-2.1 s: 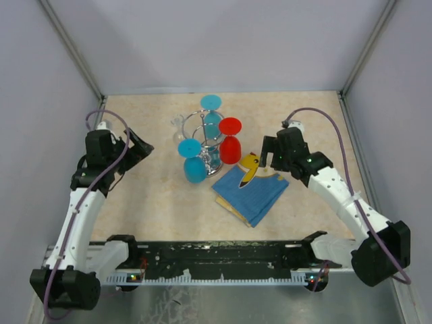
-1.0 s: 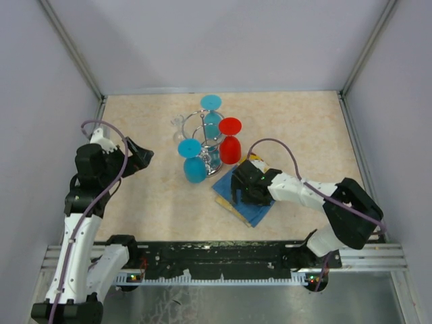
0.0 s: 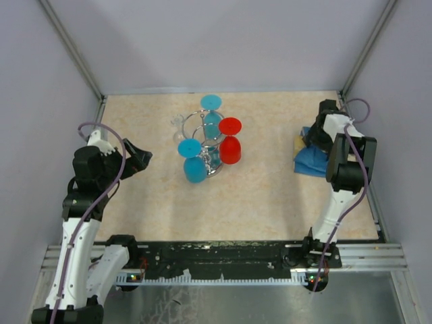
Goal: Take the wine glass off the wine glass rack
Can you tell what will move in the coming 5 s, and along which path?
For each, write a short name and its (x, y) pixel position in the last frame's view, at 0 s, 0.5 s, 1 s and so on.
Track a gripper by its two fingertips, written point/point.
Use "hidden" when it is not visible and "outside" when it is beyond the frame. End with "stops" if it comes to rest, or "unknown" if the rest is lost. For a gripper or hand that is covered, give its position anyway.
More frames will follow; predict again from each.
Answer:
blue and yellow cloth: (324, 153) (336, 152) stops
red wine glass: (230, 142) (230, 142) (230, 142) (229, 142) (228, 143) (229, 142) (228, 144) (231, 144) (229, 144) (223, 150) (227, 147)
robot's left gripper: (132, 162)/(150, 153) (132, 162)/(151, 153) (131, 156)/(149, 147) (135, 152)/(152, 144) (135, 151)/(152, 143) (136, 151)/(153, 143) stops
robot's right gripper: (310, 148)/(328, 160) (323, 145)/(342, 155) (273, 109)/(282, 114) (237, 120)/(243, 124) (235, 120)/(240, 122) (235, 122)/(237, 124) (235, 125)/(236, 126) (235, 125)/(237, 127) (234, 127)/(236, 128) (233, 134)/(235, 135) (231, 135)/(233, 136)

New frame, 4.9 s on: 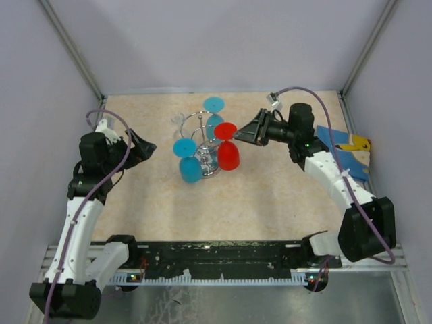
red wine glass: (227, 147) (228, 147) (231, 147) (230, 143) (229, 141) (231, 141) (235, 151) (245, 160) (264, 163) (277, 155) (254, 148)
robot's left gripper: (138, 154)/(155, 146) (138, 154)/(155, 146) (138, 154)/(155, 146) (137, 153)/(155, 146) (137, 153)/(155, 146) (137, 154)/(154, 146) (136, 154)/(154, 147) (135, 155)/(153, 148) (131, 150)/(150, 143) (122, 120)/(142, 114) (135, 98)/(153, 99)
robot's right gripper: (232, 135)/(234, 136) (229, 136)/(231, 137) (228, 131)/(230, 133) (228, 129)/(230, 131) (229, 131)/(229, 131) (231, 132)/(231, 132) (238, 144)/(238, 144) (247, 153)/(247, 153) (260, 163)/(260, 163) (263, 162)/(263, 162) (229, 169)/(229, 169)

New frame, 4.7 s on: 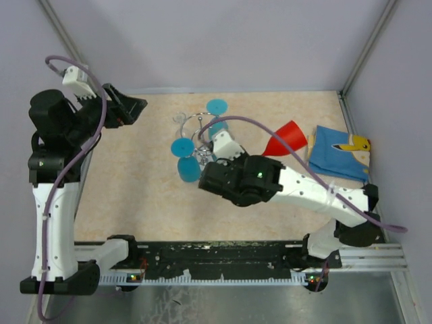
red wine glass: (279, 144) (232, 151) (199, 155) (191, 152) (189, 149) (185, 151) (184, 153) (175, 141) (149, 126) (121, 118) (114, 119)
robot's left gripper: (125, 103)/(145, 101) (151, 100)/(167, 107) (172, 116)/(184, 132) (175, 123)/(184, 140) (180, 130)/(188, 145) (187, 135)/(194, 149) (189, 137)/(195, 149) (181, 129)/(192, 141) (129, 106)/(153, 107) (105, 109)/(126, 100) (109, 113)/(128, 105)
robot's right gripper: (251, 162)/(251, 162) (212, 180)/(212, 180) (189, 191)/(189, 191) (183, 188)/(183, 188) (181, 185)/(181, 184) (176, 188)/(176, 187) (176, 188)/(176, 187) (175, 197)/(178, 173) (208, 184)/(228, 159) (230, 162)/(258, 143) (230, 168)/(257, 150)

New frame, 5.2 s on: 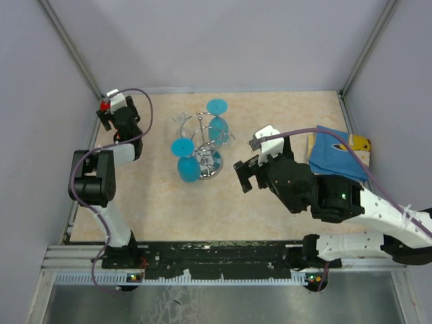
blue wine glass: (218, 122) (218, 122) (218, 122) (218, 122) (218, 122) (218, 122) (218, 122) (217, 122) (216, 122) (212, 121) (232, 116)
robot's left gripper: (103, 115)/(121, 105) (103, 122)/(121, 111) (104, 124)/(122, 113) (102, 125)/(120, 111) (93, 132)/(110, 114) (109, 123)/(126, 108) (118, 123)/(135, 111) (120, 123)/(136, 112) stops
robot's right gripper: (239, 166)/(267, 149) (241, 166)/(269, 150) (242, 166)/(270, 149) (239, 165)/(268, 149) (245, 137)/(270, 133) (235, 114)/(244, 115) (227, 105)/(232, 107) (222, 102)/(226, 103) (221, 102)/(226, 103) (223, 102)/(227, 104) (226, 105)/(230, 107)

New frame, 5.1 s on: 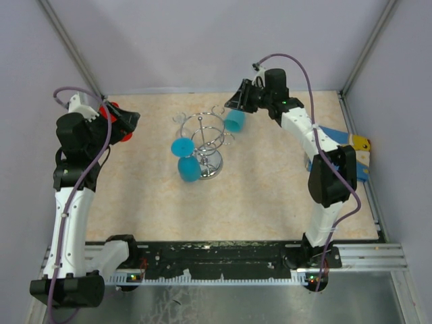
blue wine glass: (237, 115) (260, 115) (284, 122) (306, 127) (290, 126) (284, 123) (283, 120) (280, 120) (283, 109) (271, 107) (272, 112)
robot's left gripper: (121, 124)/(137, 114) (121, 124)/(137, 114) (120, 125)/(137, 115) (121, 125)/(138, 115) (122, 126)/(139, 116) (122, 126)/(139, 116) (120, 120)/(137, 115) (119, 120)/(135, 114) (124, 118)/(139, 113) (200, 111)/(212, 126) (240, 116)/(257, 139)
robot's right gripper: (226, 105)/(230, 107) (236, 97)/(245, 100) (263, 111)/(276, 114) (285, 114)/(299, 115) (291, 115)/(305, 119) (276, 121)/(276, 121) (280, 102)/(281, 103) (284, 105)/(284, 105) (288, 101)/(288, 101) (273, 89)/(272, 90) (269, 95)/(269, 96)

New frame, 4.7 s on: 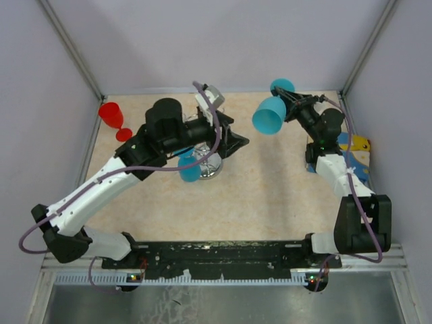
blue wine glass: (273, 108) (272, 116) (272, 120) (274, 121) (278, 123) (294, 125) (300, 118) (296, 124) (286, 143) (271, 167) (260, 188)
robot's left gripper: (233, 119)/(247, 137) (234, 117)/(251, 142) (243, 112)/(260, 137) (266, 119)/(266, 119) (271, 118)/(271, 118) (279, 117)/(279, 117) (286, 109)/(286, 109) (289, 110)/(289, 110) (275, 133)/(275, 133) (264, 155)/(264, 155) (254, 174)/(254, 174)
robot's right gripper: (273, 89)/(273, 89) (268, 96)/(268, 96) (268, 98)/(267, 98) (270, 102)/(270, 103) (274, 103)/(273, 104) (303, 101)/(291, 119) (316, 113)/(314, 135) (354, 111)/(360, 137) (361, 118)/(369, 145) (361, 121)/(370, 148) (356, 118)/(367, 143)

